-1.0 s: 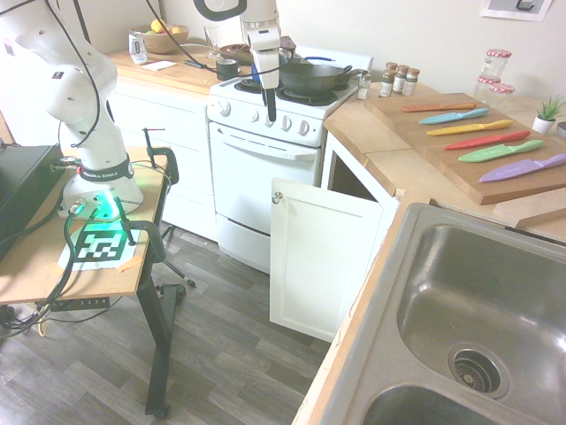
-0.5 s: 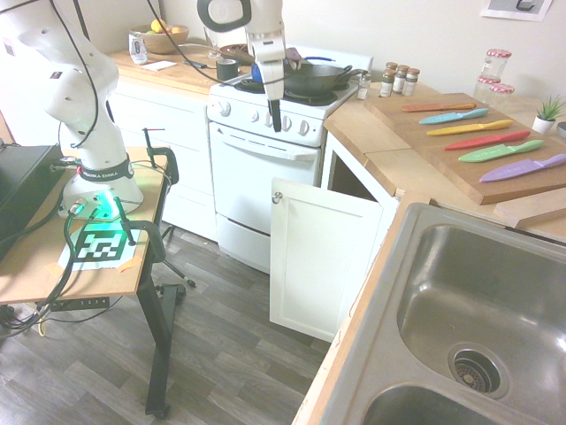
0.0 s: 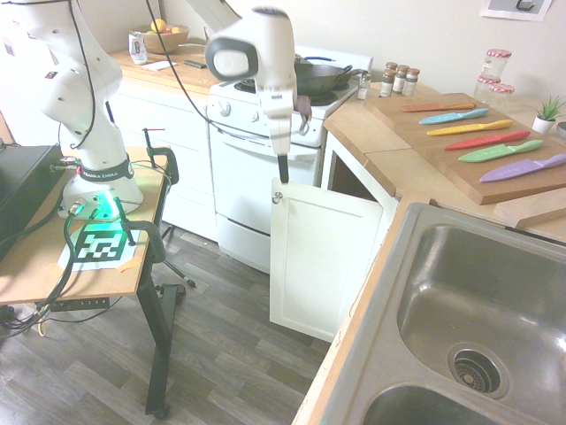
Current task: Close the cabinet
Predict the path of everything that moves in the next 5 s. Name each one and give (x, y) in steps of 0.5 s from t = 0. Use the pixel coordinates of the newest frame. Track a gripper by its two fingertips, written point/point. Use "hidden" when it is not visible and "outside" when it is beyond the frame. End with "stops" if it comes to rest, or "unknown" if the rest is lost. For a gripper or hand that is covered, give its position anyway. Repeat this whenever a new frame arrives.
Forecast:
white cabinet door: (318, 261) (318, 261) (318, 261) (318, 261) (318, 261) (318, 261) (318, 261) (318, 261) (321, 259) (326, 254) (337, 246)
gripper: (286, 183)/(285, 167) (296, 217)/(293, 201) (300, 216)/(294, 202) (302, 220)/(295, 206) (303, 214)/(299, 205) (301, 211)/(299, 208) (295, 206)/(295, 206) (291, 197)/(291, 197) (292, 187)/(292, 187) (301, 179)/(301, 179) (319, 159)/(319, 159)

